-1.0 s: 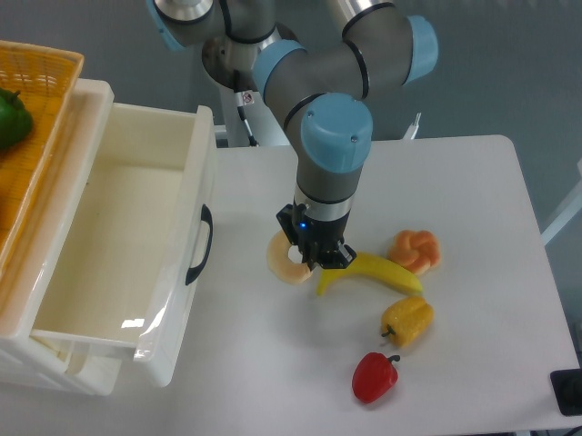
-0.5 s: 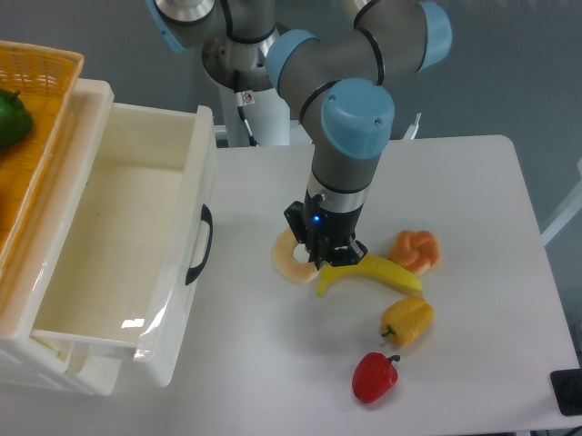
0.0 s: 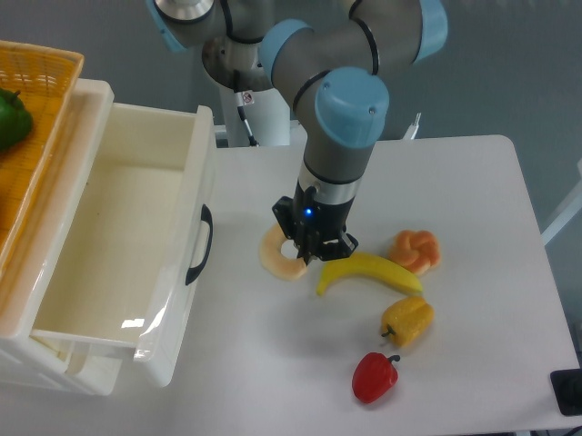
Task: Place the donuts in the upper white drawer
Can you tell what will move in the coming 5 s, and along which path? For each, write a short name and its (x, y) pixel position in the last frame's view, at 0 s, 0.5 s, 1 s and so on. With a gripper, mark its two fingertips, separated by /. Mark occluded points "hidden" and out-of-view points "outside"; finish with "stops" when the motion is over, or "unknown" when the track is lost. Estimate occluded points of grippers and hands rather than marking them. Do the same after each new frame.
ring-shaped donut: (285, 251) (252, 243) (229, 240) (207, 230) (168, 213) (130, 195) (123, 194) (120, 194) (111, 190) (110, 190) (111, 212)
gripper: (311, 263)/(308, 262) (274, 248)/(272, 247) (251, 252)/(248, 250) (248, 245)/(245, 243) (208, 209)/(203, 207) (160, 204)/(154, 202) (155, 208)/(150, 206) (149, 206)/(144, 203) (154, 210)/(129, 198) (156, 209)/(127, 196) (159, 203)/(127, 189)

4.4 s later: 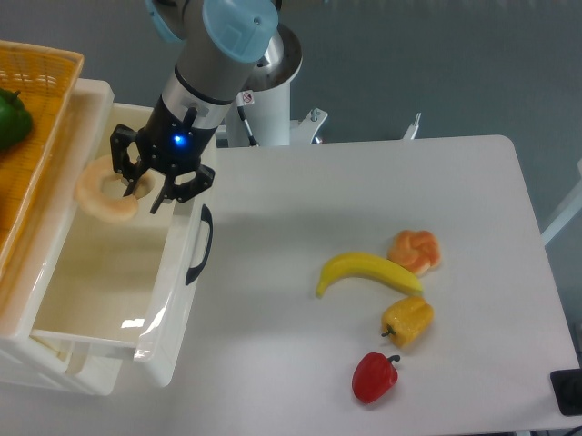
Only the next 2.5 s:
ring-shaped donut: (110, 188) (111, 209) (112, 231) (112, 235) stops
gripper: (156, 209)/(128, 196) (159, 204)/(128, 190) (167, 200)/(133, 186) (213, 204)/(157, 182) (271, 216)/(209, 193) (318, 236)/(262, 212)

